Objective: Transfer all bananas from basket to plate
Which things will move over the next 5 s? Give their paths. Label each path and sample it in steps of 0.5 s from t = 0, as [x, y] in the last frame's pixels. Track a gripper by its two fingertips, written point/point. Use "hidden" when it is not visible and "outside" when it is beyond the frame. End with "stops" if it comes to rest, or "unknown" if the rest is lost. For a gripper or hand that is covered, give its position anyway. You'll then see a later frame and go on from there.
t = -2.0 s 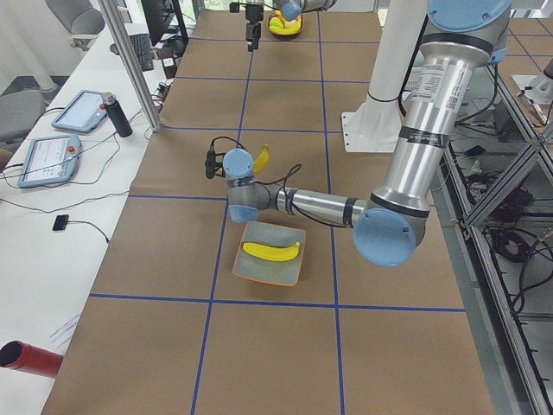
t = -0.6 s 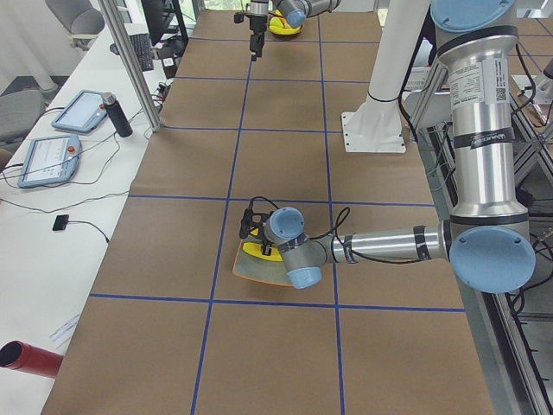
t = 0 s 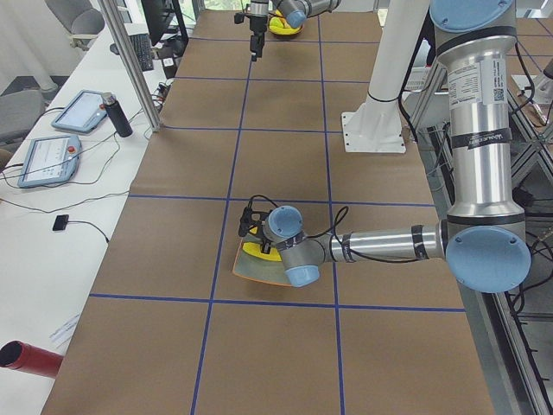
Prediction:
robot's left gripper: [263, 240]/[265, 230] [263, 238]/[266, 228] [262, 242]/[267, 223] [262, 243]/[269, 218] [244, 223]/[250, 199] [213, 209]/[222, 186] [186, 202]/[199, 182] [180, 180]/[193, 162] [189, 172]/[203, 155] [197, 165]/[209, 148] [200, 160]/[212, 143]
robot's right gripper: [255, 62]/[260, 59] [256, 63]/[260, 59] [256, 63]/[260, 59] [256, 62]/[260, 58] [253, 56]/[257, 52] [254, 50]/[256, 44] [258, 40]/[258, 34] [263, 27]/[262, 20] [268, 12]/[269, 3] [267, 2]/outside [264, 1]/outside

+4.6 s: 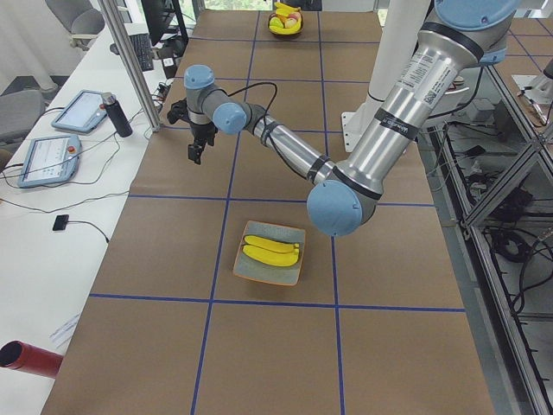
robot's left gripper: [198, 164]/[210, 147] [201, 158]/[213, 142] [203, 157]/[215, 140] [205, 157]/[217, 141] stops
robot's right gripper: [266, 1]/outside [265, 1]/outside [268, 4]/outside [270, 5]/outside [273, 8]/outside [275, 11]/outside [276, 11]/outside [277, 11]/[282, 1] stops

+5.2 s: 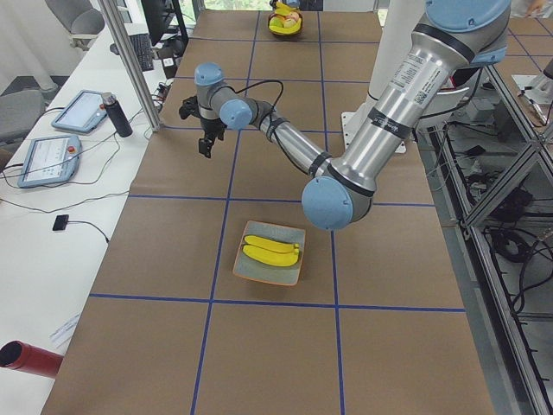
yellow banana: [285, 8] hidden hidden [257, 1] [259, 12] [260, 30] [262, 46] [269, 52] [275, 58] [279, 62] [280, 62]
robot's left gripper: [208, 157]/[220, 141] [208, 157]/[220, 141] [209, 157]/[221, 141] [211, 157]/[223, 141] [214, 153]/[223, 137] [215, 136]/[221, 117] [227, 116]/[229, 95] [241, 100]/[242, 77] [257, 84]/[257, 61] [266, 80]/[266, 57] [273, 79]/[273, 56]
robot's right gripper: [276, 8]/[278, 3] [275, 4]/outside outside outside [231, 8]/[234, 5] [235, 32]/[239, 29] [244, 46]/[248, 43] [248, 57]/[252, 56] [252, 62]/[255, 61] stops

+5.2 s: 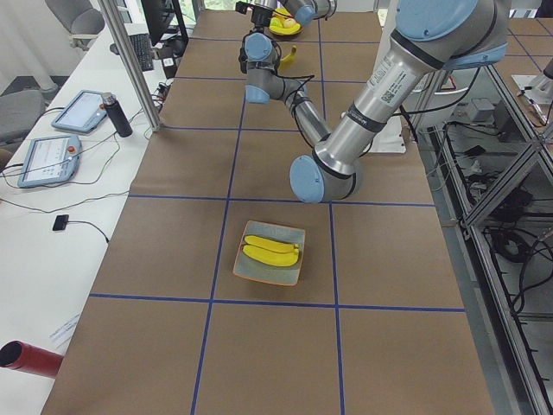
yellow banana: [280, 61] [280, 62] [281, 62] [281, 64] [281, 67] [277, 82] [273, 98] [271, 119] [271, 158] [271, 196] [271, 225]
robot's left gripper: [276, 80]/[276, 57] [279, 81]/[279, 58] [280, 77]/[280, 58] [282, 74]/[282, 63] [281, 76]/[281, 66] [281, 78]/[280, 67] [278, 96]/[276, 85] [274, 131]/[271, 121] [272, 162]/[270, 151] [280, 205]/[279, 192] [277, 252]/[277, 239]
robot's right gripper: [252, 61]/[255, 61] [252, 61]/[254, 61] [253, 62]/[255, 62] [253, 62]/[255, 62] [252, 62]/[255, 62] [250, 58]/[256, 58] [241, 49]/[249, 50] [233, 46]/[242, 46] [232, 41]/[241, 39] [235, 35]/[241, 29] [237, 30]/[241, 23]

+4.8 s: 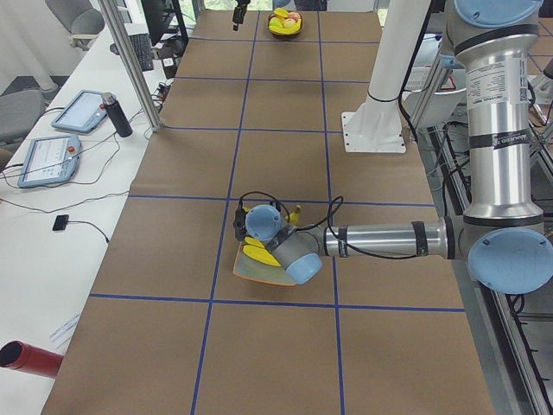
yellow banana: [271, 218] [271, 234] [271, 249] [270, 258] [268, 259] stops
robot's left gripper: [278, 234]/[278, 221] [275, 263]/[275, 250] [274, 271]/[275, 257] [272, 272]/[273, 259] [268, 271]/[270, 256] [266, 277]/[269, 249] [252, 264]/[256, 237] [221, 234]/[226, 207] [207, 212]/[212, 186] [202, 207]/[208, 181] [202, 207]/[208, 181]
robot's right gripper: [236, 31]/[241, 25] [237, 30]/[241, 23] [237, 30]/[241, 23] [237, 30]/[241, 23] [237, 29]/[241, 23] [237, 29]/[241, 22] [236, 20]/[240, 12] [251, 6]/outside [273, 8]/[273, 2] [275, 16]/[274, 10] [274, 19]/[273, 15]

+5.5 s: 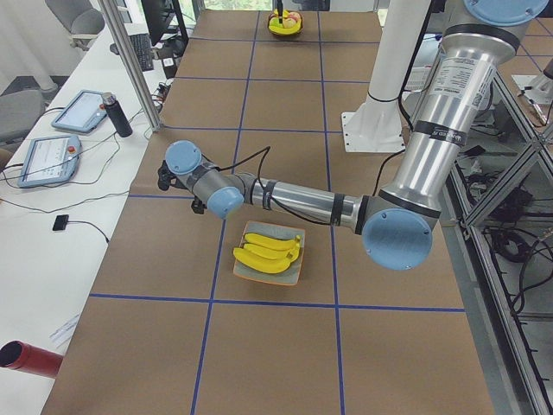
robot's right gripper: [282, 24]/[282, 21] [291, 27]/[292, 24] [296, 29]/[297, 25] [297, 29]/[297, 26] [297, 29]/[297, 26] [297, 29]/[297, 26] [296, 28]/[296, 25] [295, 26]/[295, 23] [295, 25]/[295, 21] stops

